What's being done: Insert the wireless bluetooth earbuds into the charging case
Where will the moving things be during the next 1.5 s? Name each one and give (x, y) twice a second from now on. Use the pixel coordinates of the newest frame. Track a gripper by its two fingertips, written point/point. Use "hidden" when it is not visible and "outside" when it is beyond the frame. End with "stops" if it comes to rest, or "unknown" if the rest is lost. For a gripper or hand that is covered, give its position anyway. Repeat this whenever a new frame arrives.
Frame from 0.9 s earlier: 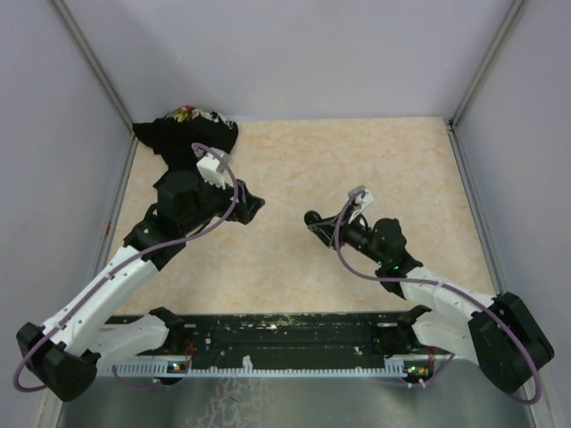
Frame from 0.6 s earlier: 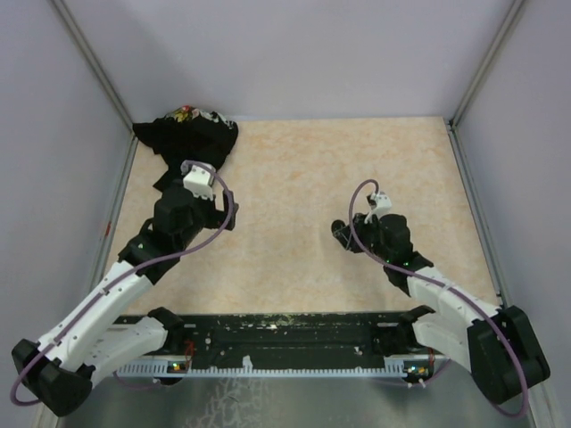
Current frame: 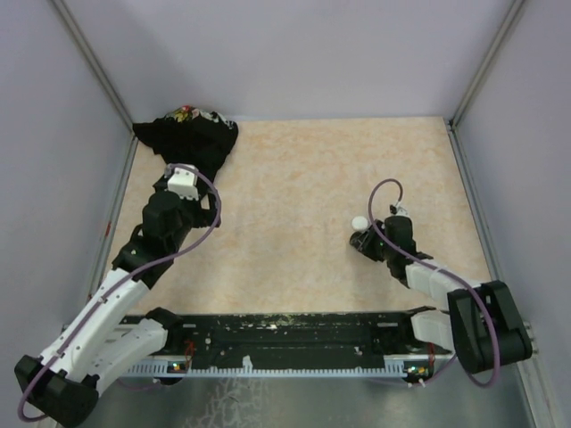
robot's left gripper: (185, 197)/(218, 201) (178, 195)/(210, 197) (163, 201)/(196, 202) (151, 217)/(182, 216)
robot's right gripper: (353, 243)/(358, 245) (352, 229)/(366, 239) (355, 229)/(377, 237) (396, 218)/(428, 216)

